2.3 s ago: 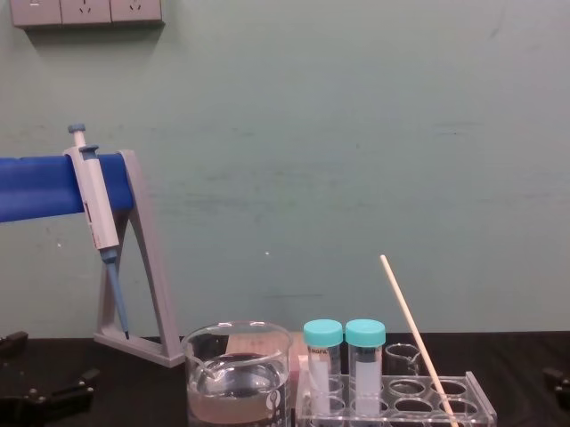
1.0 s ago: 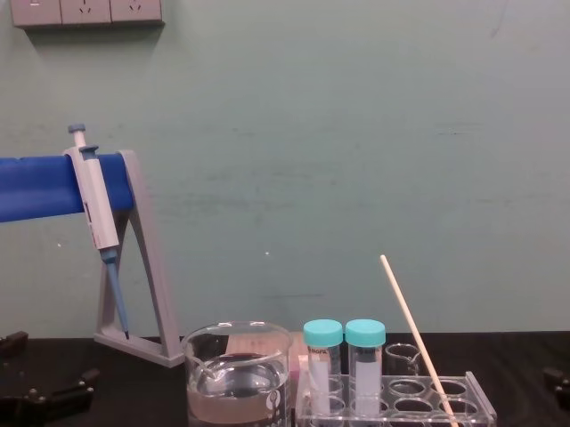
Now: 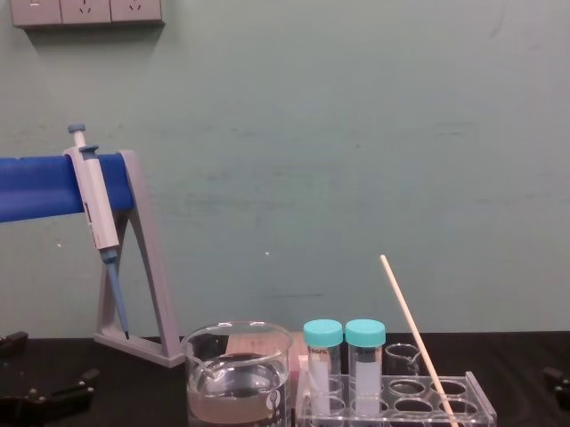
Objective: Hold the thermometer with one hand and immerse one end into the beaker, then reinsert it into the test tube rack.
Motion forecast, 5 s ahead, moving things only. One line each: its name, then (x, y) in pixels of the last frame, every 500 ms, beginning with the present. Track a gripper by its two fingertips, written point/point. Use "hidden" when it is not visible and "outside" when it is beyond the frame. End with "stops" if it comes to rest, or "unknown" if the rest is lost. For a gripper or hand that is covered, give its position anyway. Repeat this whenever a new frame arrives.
right gripper: (546, 375)/(568, 355) (536, 317)/(568, 307) (502, 282)/(544, 279) (462, 282)/(502, 278) (419, 289)/(457, 283) (396, 294)/(434, 287) (393, 295)/(429, 288) (389, 302)/(422, 294) (380, 312)/(411, 302) (375, 311)/(403, 303) (388, 310)/(398, 305)

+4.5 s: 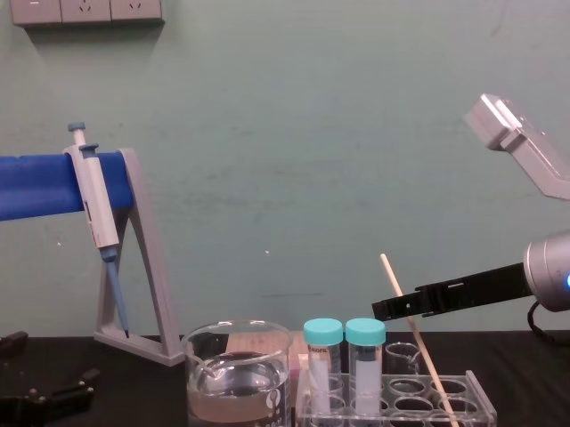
wooden stick (mock thermometer): (424, 351) (426, 350) (433, 349) (439, 332) (450, 266) (418, 181) (332, 163) (256, 201) (231, 257) (232, 292) (234, 310)
right gripper: (375, 311)/(403, 303) (388, 310)/(398, 305) (396, 309)/(401, 306) (405, 288)/(409, 286) (417, 218)/(422, 217) (388, 133)/(394, 131) (304, 114)/(311, 112) (230, 151)/(237, 149) (207, 207)/(213, 204) (207, 240)/(213, 237) (210, 260)/(216, 256)

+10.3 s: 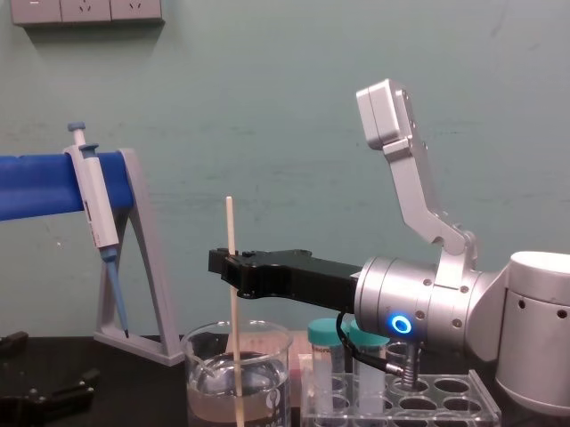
wooden stick (mock thermometer): (234, 313) (234, 313) (234, 313) (234, 313) (234, 313) (234, 313) (229, 312) (231, 277) (252, 205) (332, 94) (467, 127)
right gripper: (210, 262)/(216, 258) (210, 262)/(216, 258) (210, 262)/(216, 258) (210, 262)/(216, 258) (210, 262)/(216, 258) (210, 262)/(216, 258) (205, 259)/(212, 256) (207, 225)/(213, 223) (226, 152)/(233, 151) (308, 38)/(316, 38) (446, 71)/(454, 71)

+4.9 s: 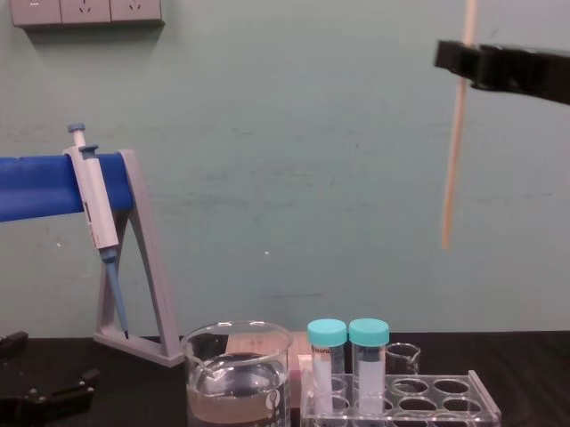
wooden stick (mock thermometer): (460, 109) (489, 189) (480, 237) (471, 256) (458, 264) (454, 284) (455, 311) (453, 327) (448, 330) (440, 333) (442, 337)
right gripper: (437, 54)/(446, 54) (468, 134)/(477, 133) (459, 185)/(468, 183) (448, 206)/(457, 204) (435, 213)/(444, 211) (431, 235)/(441, 232) (432, 262)/(442, 259) (431, 277)/(443, 275) (425, 281)/(448, 277) (418, 284)/(455, 278) (418, 284)/(463, 277)

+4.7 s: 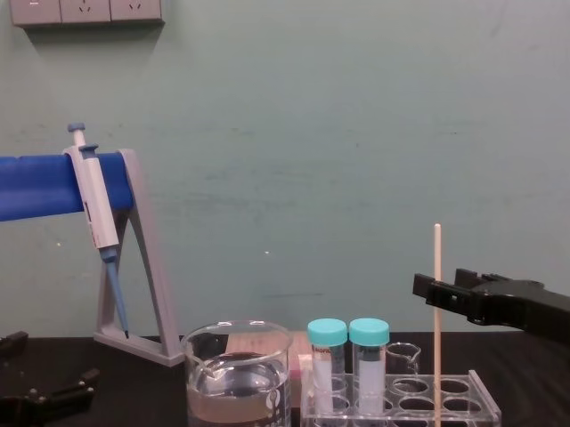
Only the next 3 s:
wooden stick (mock thermometer): (437, 334) (446, 339) (455, 344) (463, 349) stops
right gripper: (415, 285)/(458, 278) (419, 283)/(467, 276) (423, 282)/(476, 274) (427, 280)/(485, 271) (461, 311)/(516, 300) (494, 342)/(546, 329) (521, 366)/(568, 352)

